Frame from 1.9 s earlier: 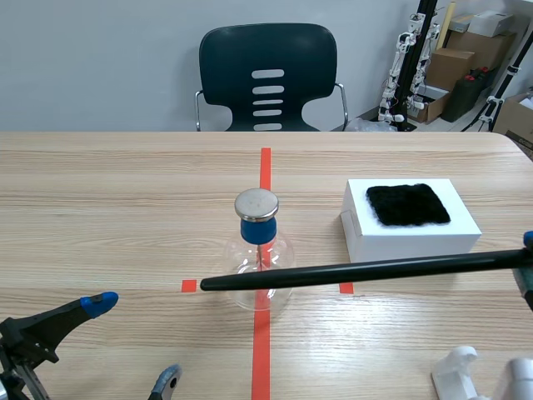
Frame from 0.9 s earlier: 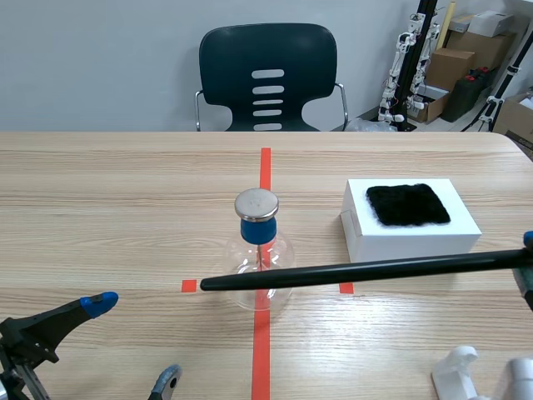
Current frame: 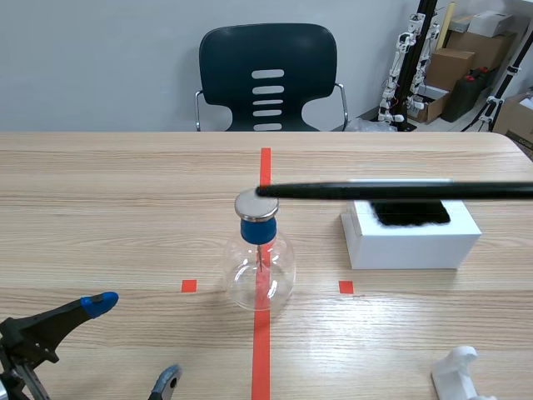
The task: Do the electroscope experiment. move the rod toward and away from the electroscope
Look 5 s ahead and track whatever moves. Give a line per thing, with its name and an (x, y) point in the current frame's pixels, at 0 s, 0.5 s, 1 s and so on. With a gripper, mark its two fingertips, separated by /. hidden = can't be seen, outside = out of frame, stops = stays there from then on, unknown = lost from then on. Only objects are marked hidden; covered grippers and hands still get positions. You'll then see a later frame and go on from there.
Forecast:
black rod: (401, 191) (418, 59) (420, 74) (391, 104) (362, 134) (360, 145) (360, 148) (371, 129) (432, 53) (482, 4) (506, 2)
right gripper: outside outside outside outside (450, 107)/(451, 88) (447, 116)/(449, 96) (446, 118)/(447, 97) (446, 115)/(448, 94) outside outside outside

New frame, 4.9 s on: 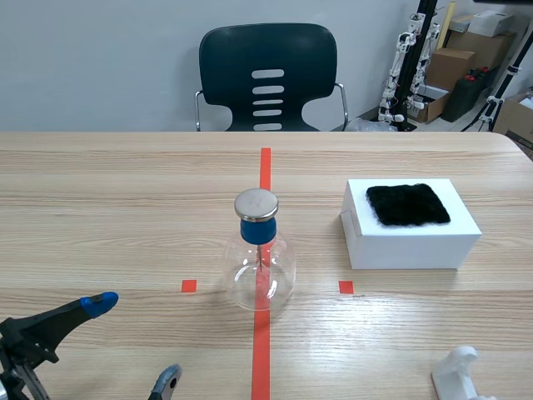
black rod: (505, 2) (509, 1) (506, 2) (499, 10) (479, 48) (468, 70) stops

